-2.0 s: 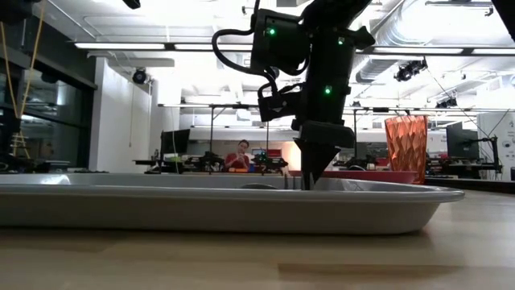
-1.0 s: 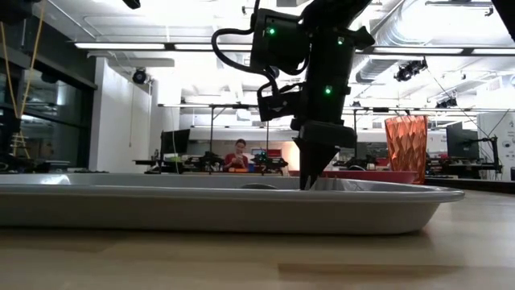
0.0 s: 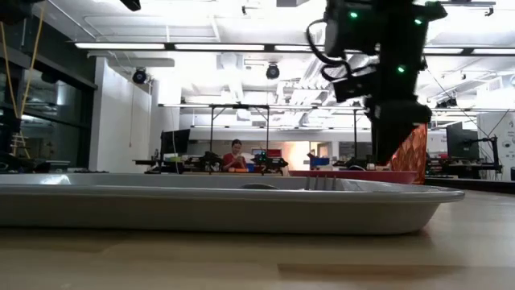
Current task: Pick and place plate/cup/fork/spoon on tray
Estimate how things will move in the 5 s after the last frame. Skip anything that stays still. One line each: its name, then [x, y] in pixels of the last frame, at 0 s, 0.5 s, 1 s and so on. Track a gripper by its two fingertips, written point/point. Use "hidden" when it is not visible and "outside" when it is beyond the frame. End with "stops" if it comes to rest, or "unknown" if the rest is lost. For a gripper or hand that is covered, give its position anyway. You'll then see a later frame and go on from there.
red plate: [353, 178] [354, 177] [360, 174] [330, 154] [260, 118] [134, 146] [121, 172] [114, 174] stops
faceted orange cup: [406, 150] [408, 150] [414, 150] [425, 151] stops
robot's right gripper: [377, 164]/[374, 157] [369, 181]/[367, 172] [366, 180]/[366, 179] [320, 143]/[320, 143] [260, 107]/[260, 107] [153, 138]/[153, 138] [142, 170]/[142, 170] [143, 175]/[142, 172] [281, 117]/[273, 115] [389, 109]/[396, 102] [402, 103]/[413, 99]

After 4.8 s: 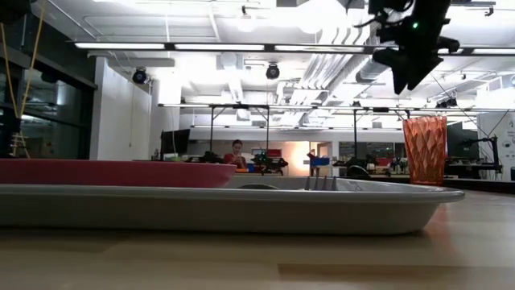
red plate: [111, 175] [111, 175] [111, 175] [111, 175] [111, 175] [111, 175] [111, 175] [111, 175] [136, 175] [162, 176] [167, 176]
faceted orange cup: [425, 151] [425, 151] [425, 151] [422, 148] [403, 135] [307, 83] [169, 52] [51, 61] [38, 90] [55, 89] [77, 48]
robot's right gripper: [397, 93]/[409, 89] [407, 114]/[418, 109] [404, 125]/[414, 121] [405, 135]/[415, 130] [401, 125]/[402, 125] [313, 44]/[313, 44] outside outside [45, 34]/[45, 34] [82, 42]/[82, 42] outside

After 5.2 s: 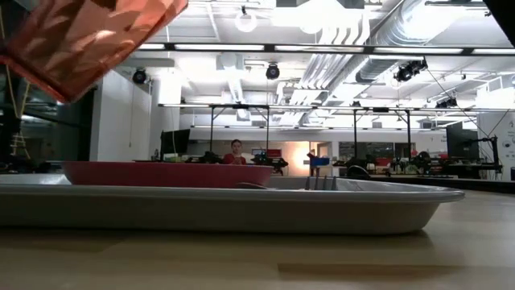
faceted orange cup: [90, 28] [64, 48] [64, 86] [64, 100] [59, 97] [49, 90] [50, 92] [102, 123] [135, 147] stops
metal spoon: [255, 191] [255, 191] [255, 191] [255, 191] [255, 191] [255, 191] [255, 191] [262, 191] [288, 192] stops
robot's right gripper: outside outside [110, 38]/[110, 38] [101, 41]/[101, 43] [79, 11]/[82, 20] outside outside outside [211, 32]/[209, 42] [305, 95]/[300, 101] [280, 110]/[274, 114]

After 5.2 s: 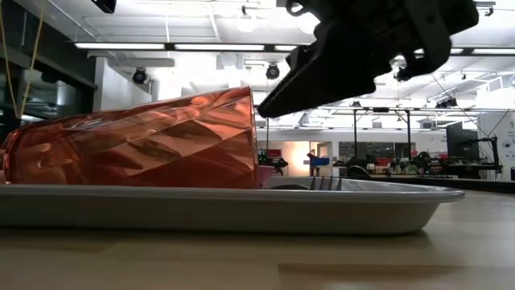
faceted orange cup: [135, 147] [135, 147] [123, 146] [117, 128] [119, 56] [104, 64] [116, 79] [142, 92] [199, 85] [201, 87] [192, 89]
robot's right gripper: [266, 111]/[260, 112] [259, 114]/[252, 111] [234, 108]/[229, 105] [216, 102]/[214, 100] outside [154, 19]/[154, 19] [151, 22]/[151, 22] [195, 53]/[195, 53] [223, 46]/[223, 46] [223, 42]/[223, 43] [219, 30]/[219, 37]

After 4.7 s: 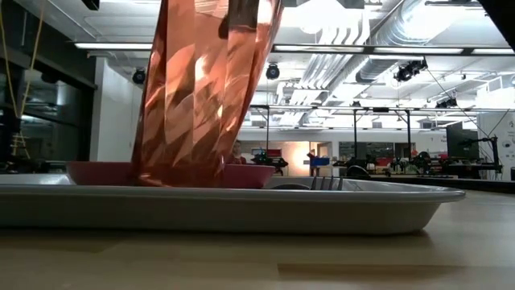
faceted orange cup: [205, 87] [183, 90] [188, 90] [189, 90] [189, 90] [189, 90] [189, 90] [189, 90] [196, 90] [188, 90] [132, 81]
robot's left gripper: outside outside outside outside outside outside [182, 31]/[178, 7] [177, 34]/[173, 6] [177, 49]/[172, 18] [179, 40]/[175, 20] [179, 29]/[179, 28]
robot's right gripper: [223, 36]/[223, 38] [207, 20]/[206, 33] [227, 24]/[225, 37] [297, 39]/[292, 48] [359, 59]/[356, 63] [334, 32]/[337, 43] [332, 46]/[336, 56] stops

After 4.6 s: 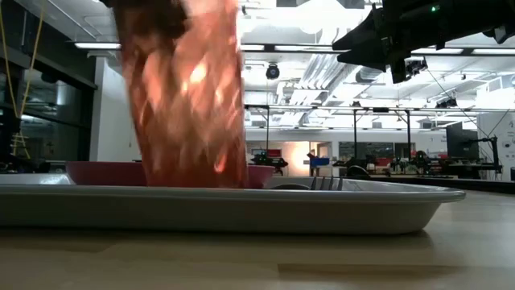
faceted orange cup: [185, 90] [119, 79] [52, 67] [9, 68] [3, 85] [0, 94] stops
robot's left gripper: [179, 34]/[177, 23] [181, 7]/[181, 6] outside [31, 16]/[31, 16] outside [4, 47]/[4, 47] [8, 52]/outside outside [168, 19]/[165, 12] [212, 40]/[212, 40] [154, 27]/[154, 27]

